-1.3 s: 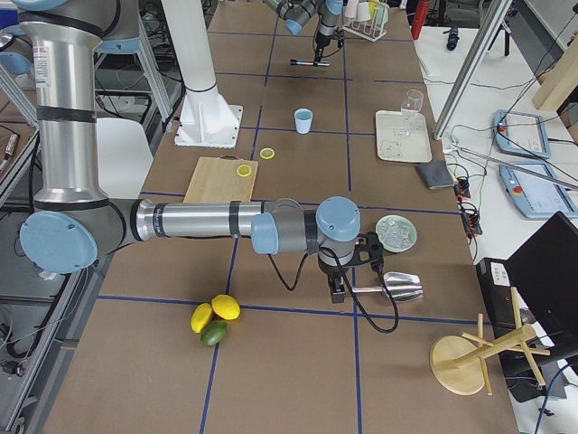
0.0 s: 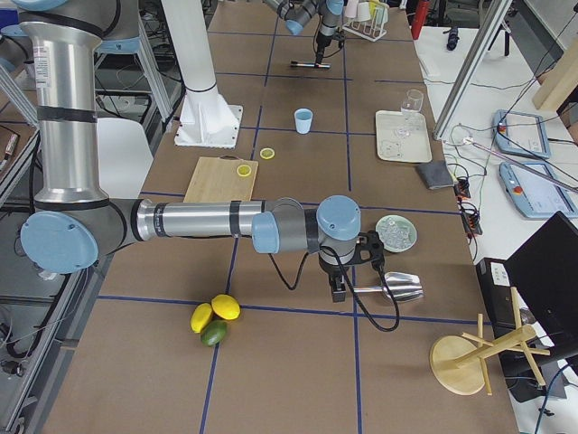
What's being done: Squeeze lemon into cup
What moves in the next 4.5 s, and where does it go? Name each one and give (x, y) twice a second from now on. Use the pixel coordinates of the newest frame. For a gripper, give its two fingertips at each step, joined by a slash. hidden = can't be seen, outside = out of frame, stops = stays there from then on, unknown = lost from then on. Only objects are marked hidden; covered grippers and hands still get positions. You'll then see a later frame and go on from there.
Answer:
robot's left gripper: (316, 58)/(315, 69) (323, 53)/(321, 63) (339, 32)/(336, 41) (344, 3)/(340, 13) outside outside stops

